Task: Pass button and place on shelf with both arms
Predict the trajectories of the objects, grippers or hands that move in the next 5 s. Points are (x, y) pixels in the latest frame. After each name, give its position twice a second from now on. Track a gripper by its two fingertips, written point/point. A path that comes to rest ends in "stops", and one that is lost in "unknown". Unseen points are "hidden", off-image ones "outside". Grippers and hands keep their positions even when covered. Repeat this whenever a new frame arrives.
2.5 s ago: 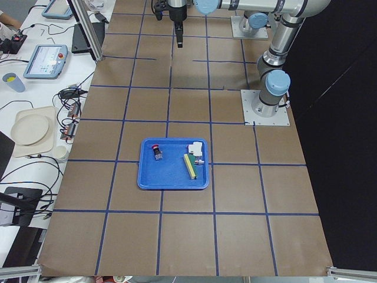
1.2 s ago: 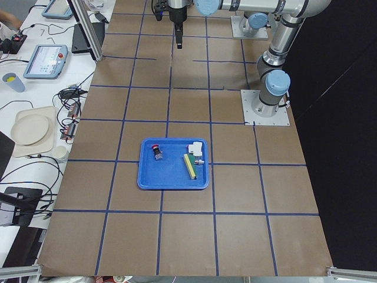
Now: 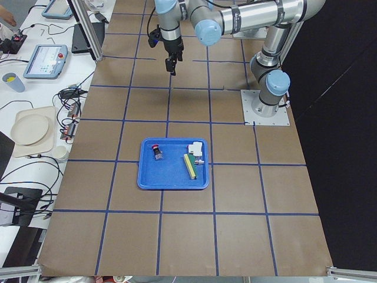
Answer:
red push button: (157, 152) (157, 152) (157, 152) (157, 152) (157, 152) (157, 152) (157, 146) (159, 121) (161, 97) (165, 73) (172, 52)
robot's left gripper: (174, 77)/(180, 64) (164, 108)/(173, 94) (154, 142)/(168, 131) (149, 153)/(166, 146) (152, 158)/(168, 152) (153, 159)/(169, 153) (155, 159)/(166, 154) (156, 156)/(163, 153) (157, 126)/(164, 124) (162, 70)/(169, 70) (176, 38)/(183, 39)
robot's right gripper: outside outside outside outside outside outside outside outside outside outside outside/(190, 1)

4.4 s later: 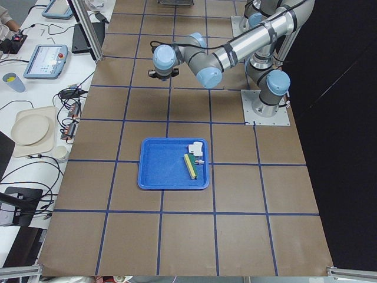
red push button: (163, 77) (171, 56) (178, 36) (184, 20) stops
robot's left gripper: (160, 80)/(167, 79) (174, 42)/(181, 43) (181, 24)/(188, 25) stops
robot's right gripper: outside outside/(190, 1) (175, 1)/(190, 3) (175, 3)/(190, 5) (175, 2)/(190, 5) (173, 8)/(188, 10) (172, 12)/(188, 13) (174, 13)/(190, 14) (174, 13)/(190, 14) (174, 16)/(190, 16) (174, 17)/(190, 17)

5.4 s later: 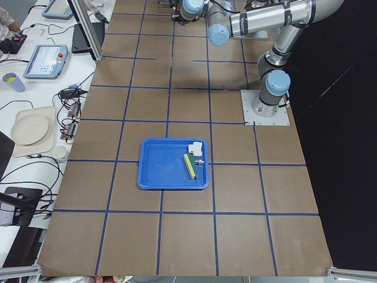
robot's left gripper: (179, 23)/(186, 23) (179, 23)/(186, 23) (178, 24)/(187, 24) (175, 25)/(191, 24) (169, 47)/(184, 42) (162, 61)/(175, 52) (158, 55)/(169, 44) (170, 48)/(175, 36) (177, 54)/(177, 42) (180, 51)/(180, 39) (183, 51)/(183, 39)
robot's right gripper: (175, 17)/(189, 17) (178, 17)/(186, 18) (178, 16)/(185, 16) (177, 16)/(184, 16) (173, 12)/(179, 13) (173, 3)/(177, 3) outside outside outside outside outside

